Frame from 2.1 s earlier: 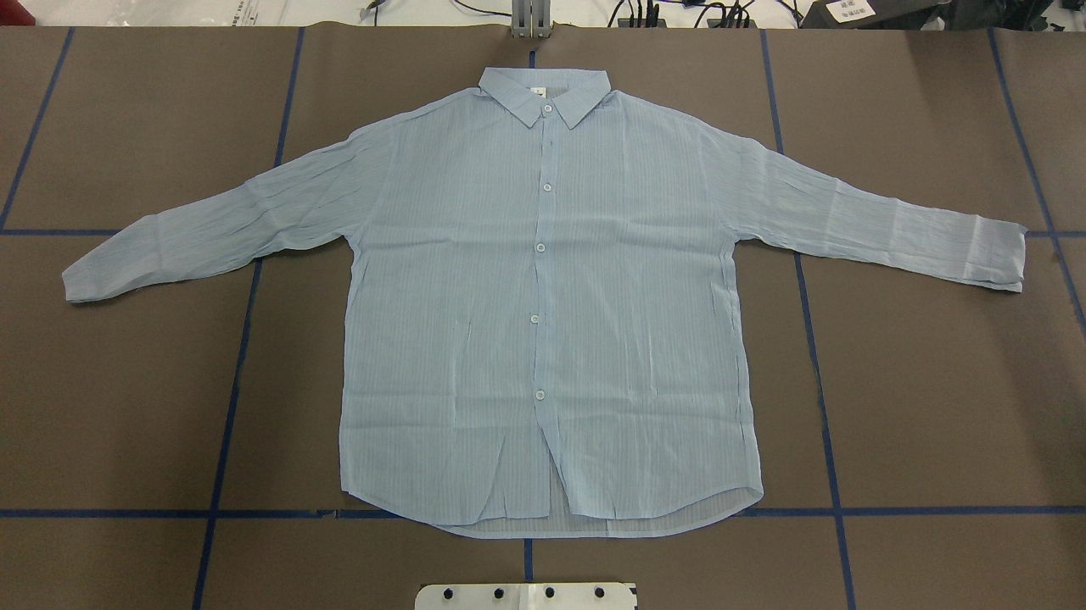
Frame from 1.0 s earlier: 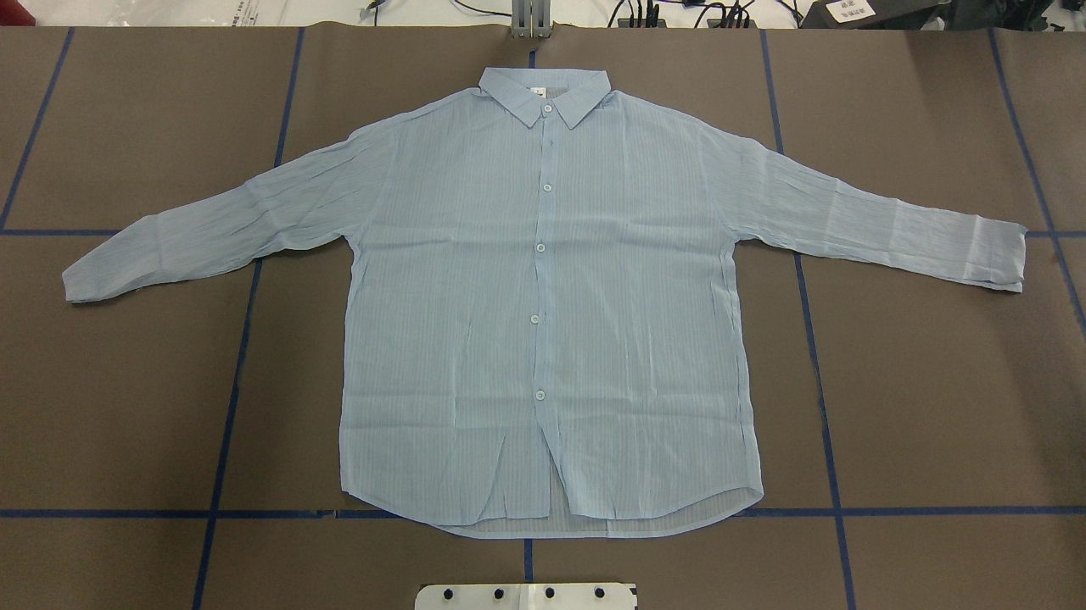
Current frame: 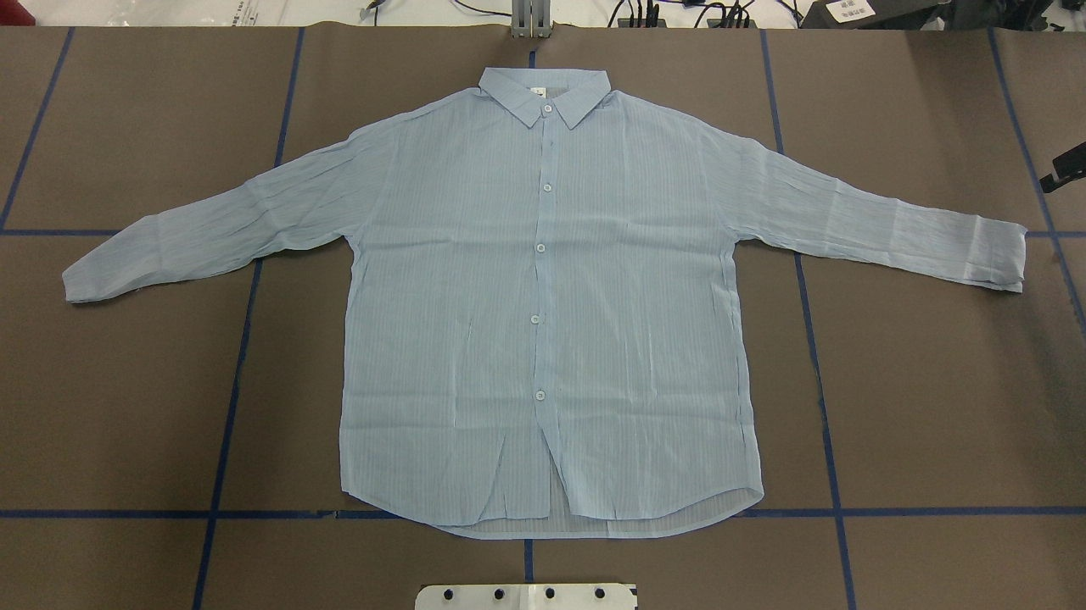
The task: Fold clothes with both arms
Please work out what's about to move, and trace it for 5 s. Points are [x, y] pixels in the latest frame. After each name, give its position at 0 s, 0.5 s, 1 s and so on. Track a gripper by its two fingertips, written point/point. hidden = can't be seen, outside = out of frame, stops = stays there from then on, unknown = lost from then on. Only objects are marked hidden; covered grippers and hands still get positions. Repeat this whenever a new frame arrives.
light blue button-up shirt: [545, 295] [545, 295] [545, 295] [545, 295] [544, 295] [543, 295] [537, 295] [526, 296] [512, 299] stops
robot's right gripper: [1046, 188]/outside [1006, 211]/[1056, 207] [1005, 227]/[1045, 224] [998, 231]/[1035, 228] [1010, 233]/[1017, 232] [1003, 222]/[1004, 222] [930, 197]/[930, 197] [733, 179]/[734, 180] [550, 159]/[550, 159] [478, 163]/[478, 164] [457, 160]/[480, 172]

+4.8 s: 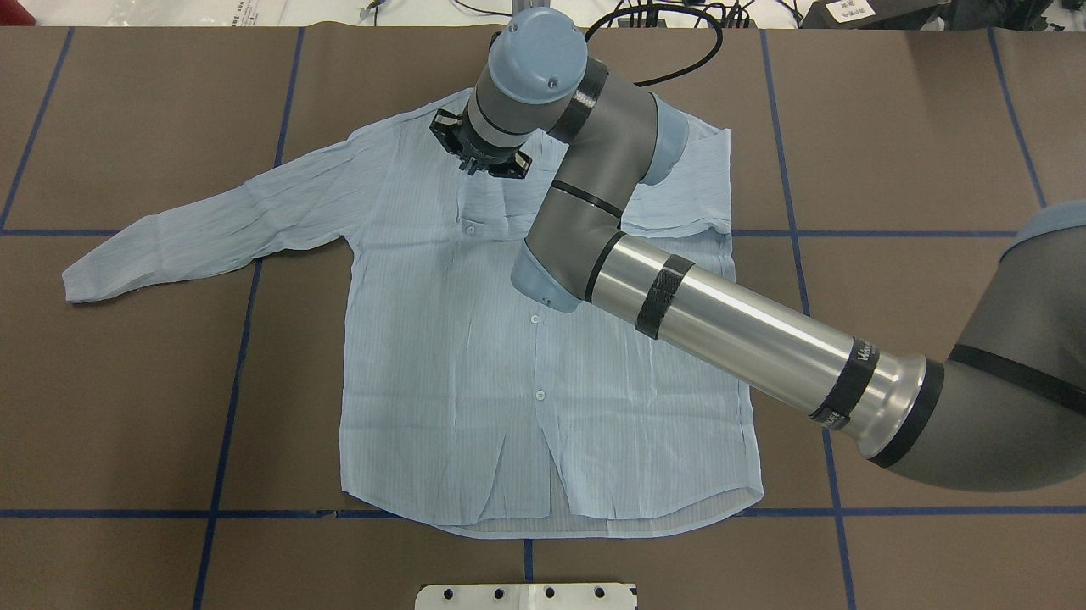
light blue button-up shirt: [506, 300] [506, 300] [506, 300] [506, 300] [506, 300] [506, 300] [506, 300] [514, 301] [528, 303] [544, 306] [549, 310]
robot's left gripper: outside outside [10, 276]/[58, 282] [45, 271]/[94, 268] [68, 290]/[112, 286] [72, 295]/[109, 291] [83, 295]/[100, 294] [113, 278]/[114, 278] [285, 253]/[286, 253] [483, 203]/[483, 202] [577, 194]/[578, 194]
robot's right gripper: [467, 166]/[472, 168] [439, 149]/[488, 178] [553, 195]/[614, 232] [629, 202]/[689, 241] [643, 202]/[702, 242] [642, 202]/[702, 242] [641, 202]/[701, 242] [643, 202]/[703, 243] [681, 208]/[742, 248] [751, 197]/[814, 229] [776, 189]/[840, 219]

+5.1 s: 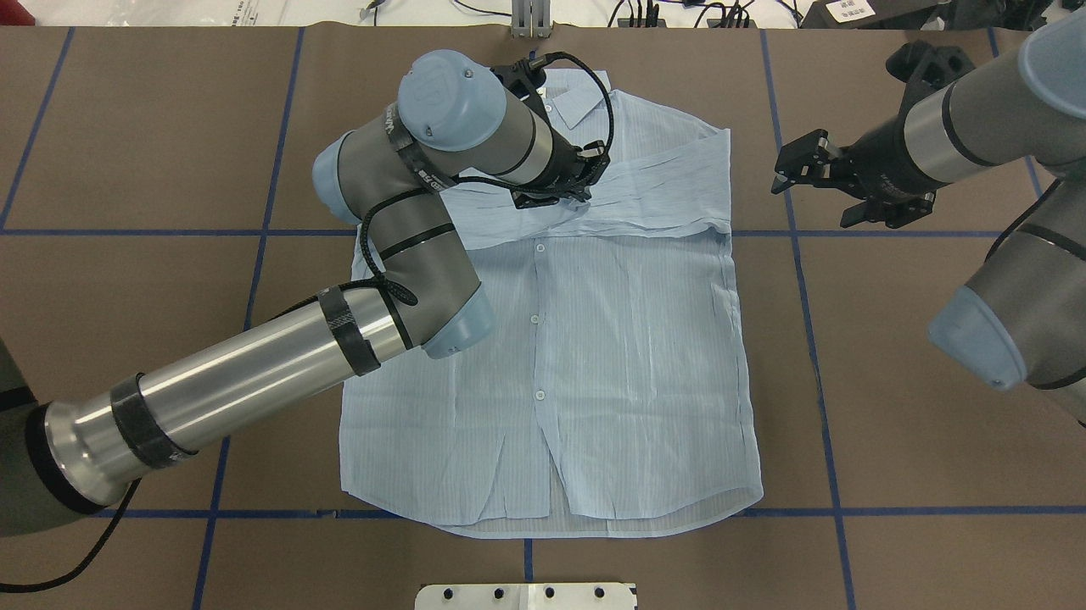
robot's left gripper: [586, 193]/[587, 192] [627, 196]/[628, 195] [637, 210]/[651, 203] [599, 239]/[644, 218] [493, 283]/[534, 264] [465, 288]/[508, 267] [464, 284]/[507, 263] [457, 285]/[500, 264] [450, 287]/[495, 265] [440, 287]/[484, 265] [387, 359]/[431, 336]
robot's right gripper: [777, 188]/[841, 218] [791, 180]/[855, 212] [802, 181]/[866, 213] [745, 242]/[807, 274] [699, 391]/[754, 428] [711, 453]/[756, 493] [740, 468]/[781, 504] [741, 472]/[780, 506] [741, 476]/[773, 504] [754, 489]/[754, 489] [748, 487]/[748, 487]

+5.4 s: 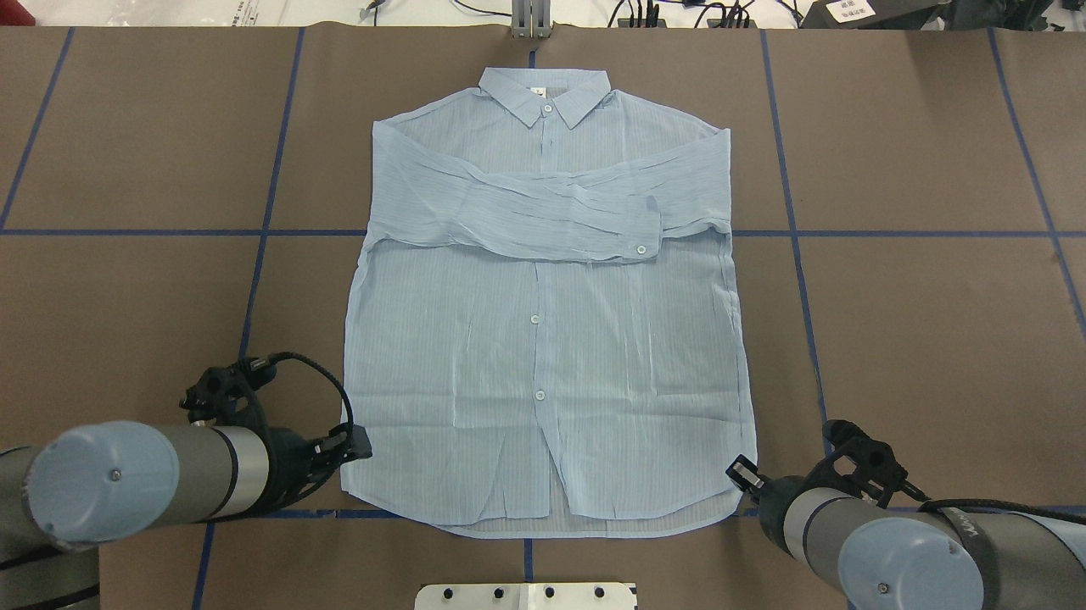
light blue button-up shirt: [550, 312] [551, 312] [553, 312] [556, 312] [557, 312] [557, 311] [557, 291] [554, 237] [550, 203] [547, 187] [546, 186]
robot's left gripper: [329, 465]/[370, 445] [323, 496]/[357, 478] [334, 496]/[368, 480] [340, 497]/[371, 481] [361, 490]/[369, 485] [372, 482]/[372, 482] [378, 410]/[379, 410] [386, 243]/[386, 243] [383, 145]/[384, 145] [378, 111]/[379, 111] [384, 112]/[384, 112]
robot's right gripper: [748, 485]/[748, 486] [763, 485]/[764, 485] [784, 486]/[784, 486] [790, 486]/[790, 486] [790, 486]/[790, 487] [788, 486]/[788, 486] [780, 440]/[780, 440] [760, 289]/[760, 289] [753, 162]/[753, 163] [728, 102]/[728, 102] [719, 106]/[719, 106]

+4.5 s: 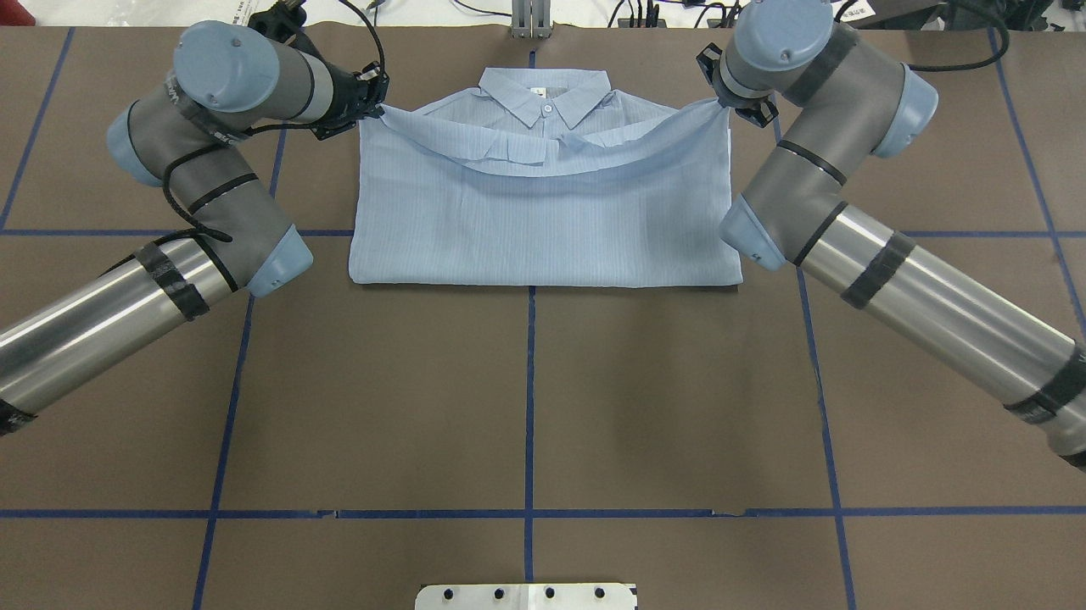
light blue button-up shirt: [546, 186] [546, 186] [546, 186] [546, 186] [546, 186] [546, 186] [546, 186] [548, 188] [586, 239] [644, 384] [648, 393]
robot's left gripper: [379, 111]/[379, 111] [384, 112]/[384, 112] [379, 121]/[384, 117] [356, 128]/[378, 113] [345, 132]/[367, 117] [344, 132]/[366, 118] [344, 132]/[366, 117] [345, 133]/[367, 118] [361, 129]/[383, 114] [405, 187]/[427, 168] [420, 276]/[445, 254]
robot's right gripper: [726, 100]/[727, 100] [718, 108]/[718, 108] [715, 117]/[716, 117] [718, 122]/[747, 151] [721, 212]/[761, 253] [715, 240]/[756, 280] [723, 255]/[749, 281] [735, 269]/[736, 270] [751, 380]/[752, 380] [759, 603]/[765, 606] [730, 542]/[789, 587]

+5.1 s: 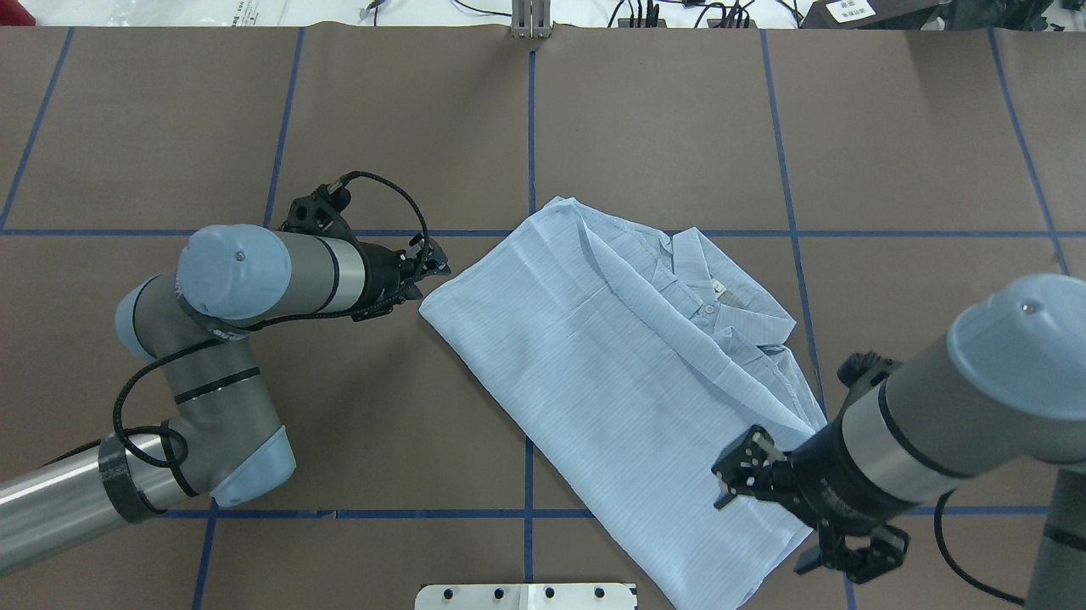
light blue button-up shirt: [648, 393] [648, 393] [649, 393] [619, 366] [567, 320] [560, 308] stops
robot's left gripper: [420, 289]/[447, 267] [425, 326]/[452, 305] [432, 328]/[455, 310] [427, 265]/[428, 265] [443, 143]/[444, 143] [442, 125]/[461, 113] [424, 149]/[455, 128] [417, 149]/[448, 129] [412, 143]/[443, 122] [403, 137]/[435, 115] [393, 138]/[424, 116]
robot's right gripper: [722, 507]/[789, 561] [693, 373]/[759, 437] [687, 358]/[752, 422] [684, 354]/[747, 417] [672, 359]/[734, 420] [632, 364]/[692, 418] [618, 421]/[687, 437] [636, 408]/[701, 398] [653, 347]/[715, 332] [701, 337]/[765, 325] [653, 347]/[718, 371]

